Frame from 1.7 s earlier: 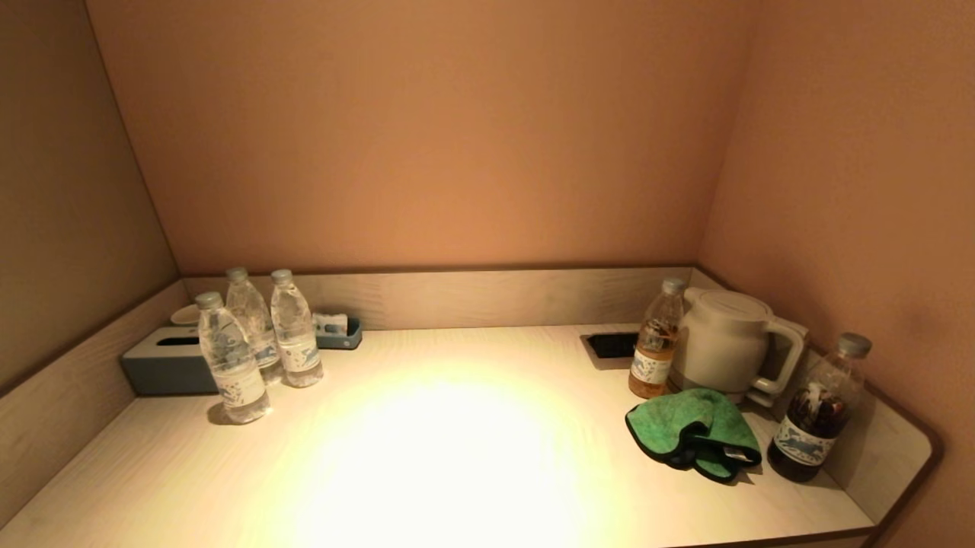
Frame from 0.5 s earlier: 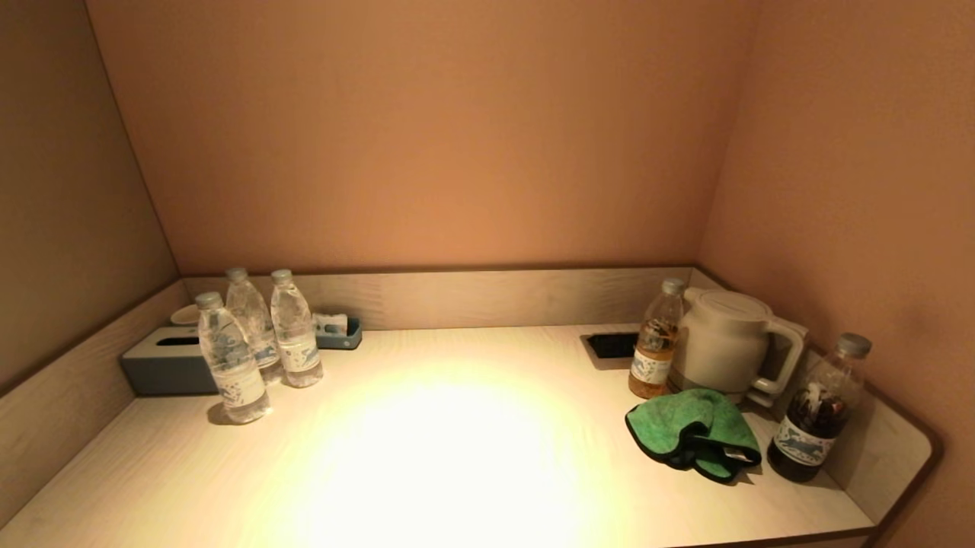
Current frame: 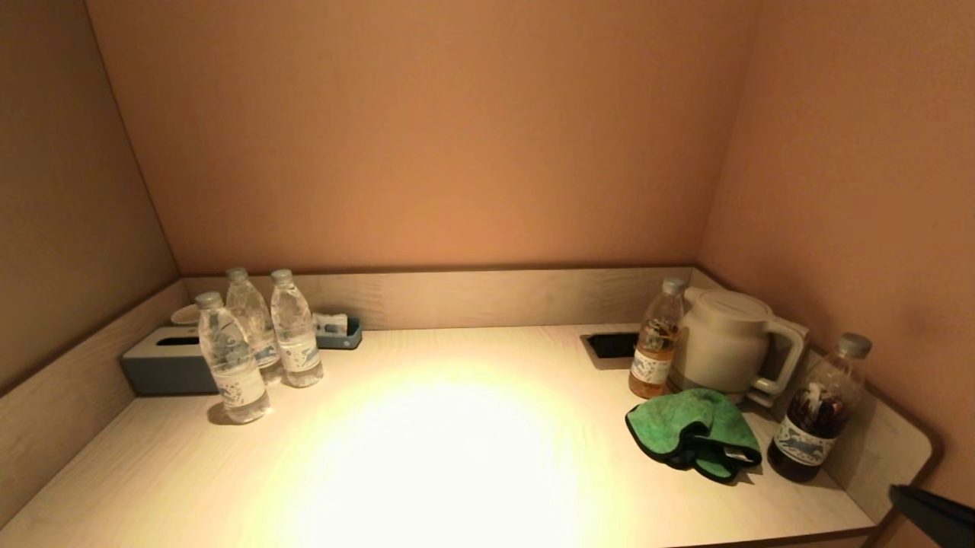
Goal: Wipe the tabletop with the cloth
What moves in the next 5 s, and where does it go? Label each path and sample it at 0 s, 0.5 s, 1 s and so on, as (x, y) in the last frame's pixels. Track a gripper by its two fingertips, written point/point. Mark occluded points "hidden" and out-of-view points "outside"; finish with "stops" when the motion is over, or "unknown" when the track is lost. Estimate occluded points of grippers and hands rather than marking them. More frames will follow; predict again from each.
green cloth with black trim: (695, 434) (695, 434) (695, 434) (695, 434) (695, 434) (695, 434) (695, 434) (695, 434) (695, 434) (680, 428) (657, 419)
robot's right gripper: (881, 480)/(881, 480) (722, 374)/(723, 374) (665, 372)/(665, 372) (679, 390)/(680, 390) (667, 389)/(683, 390) (662, 390)/(709, 395) (669, 399)/(729, 408) (661, 413)/(724, 422) (658, 422)/(714, 430) (681, 426)/(686, 427) (650, 405)/(655, 406)

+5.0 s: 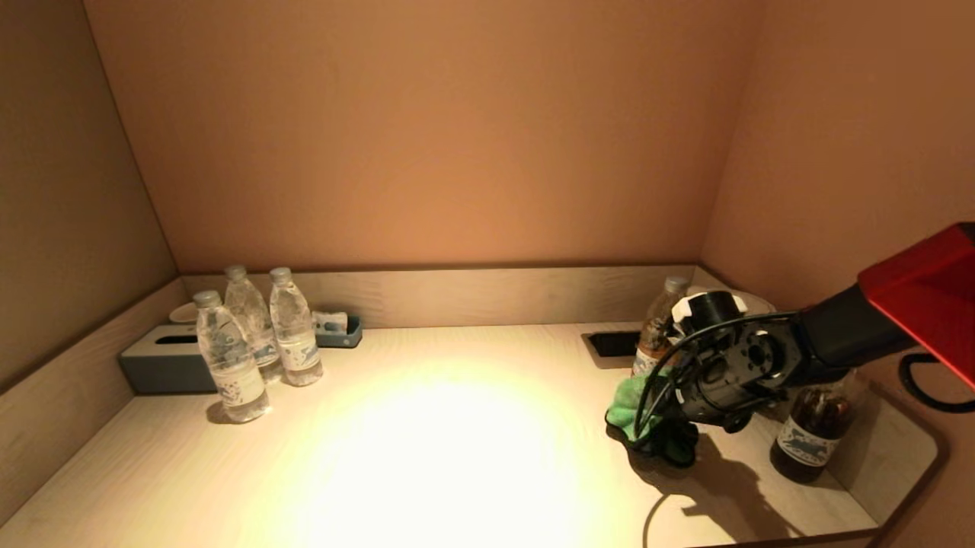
green cloth with black trim: (657, 419) (565, 416) (474, 414) (441, 425) (446, 444) (457, 443) (472, 430) (487, 442) (497, 463) (475, 480) (465, 448)
robot's right gripper: (650, 405)/(655, 406) (558, 394)/(563, 394) (451, 396)/(456, 395) (420, 430)/(425, 428) (438, 440)/(443, 438) (451, 440)/(455, 439) (474, 425)/(479, 424) (499, 424)/(503, 423) (491, 459)/(496, 457) (456, 478)/(461, 475) (435, 429)/(440, 427)

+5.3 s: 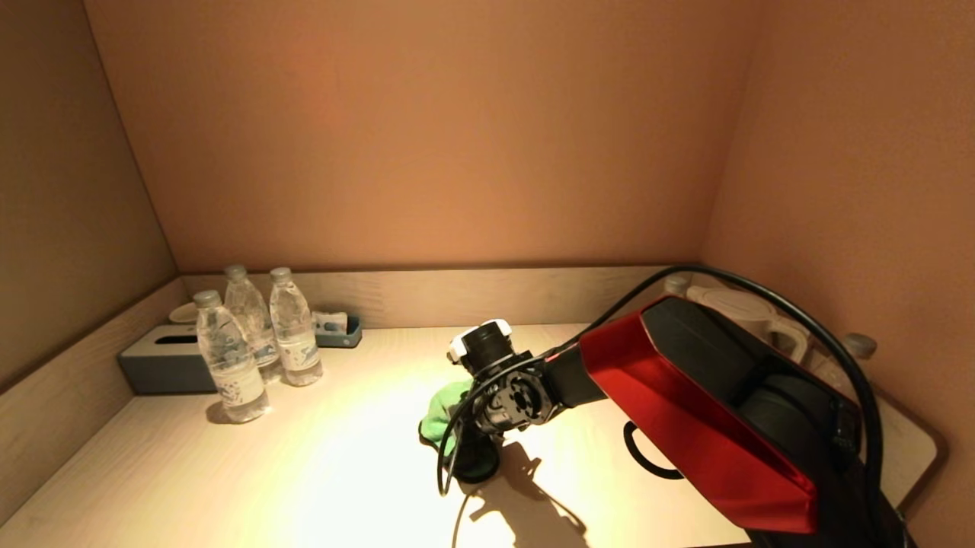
green cloth with black trim: (460, 431) (465, 457) (469, 483) (447, 490) (442, 471) (466, 448) (504, 460) (496, 488) (458, 481) (459, 456) (495, 439)
robot's right gripper: (460, 417)/(464, 416) (502, 421)/(507, 420) (484, 481)/(489, 478) (439, 490)/(444, 487) (427, 457)/(431, 454) (462, 429)/(466, 427) (514, 445)/(518, 444) (489, 484)/(493, 481) (441, 476)/(445, 473) (446, 439)/(450, 437) (491, 427)/(495, 425)

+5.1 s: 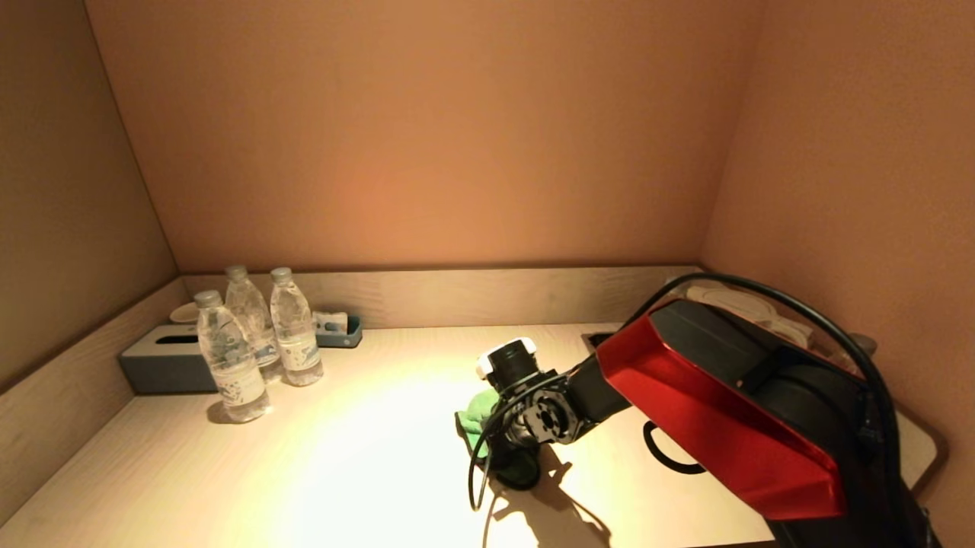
green cloth with black trim: (500, 437) (581, 411) (662, 385) (718, 372) (722, 384) (722, 414) (714, 424) (709, 435) (710, 448) stops
robot's right gripper: (498, 425)/(503, 424) (534, 402)/(539, 401) (637, 360)/(643, 359) (720, 351)/(726, 351) (717, 367)/(722, 367) (715, 394)/(721, 394) (709, 404)/(715, 404) (690, 404)/(730, 402) (695, 394)/(732, 392) (708, 373)/(709, 373) (781, 311)/(782, 311)

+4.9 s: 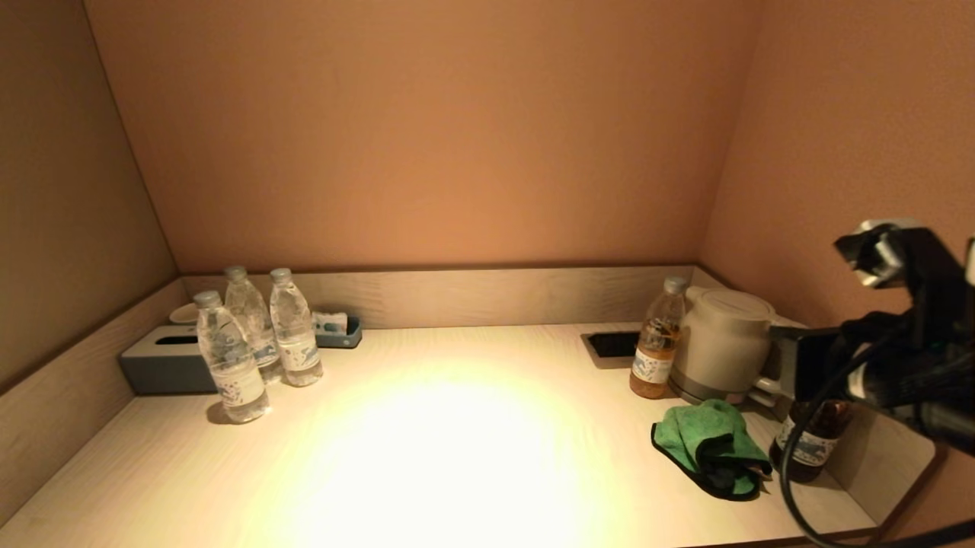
robot's right gripper: (763, 324)/(764, 324) (972, 263)/(973, 263) outside outside outside outside outside outside outside stops

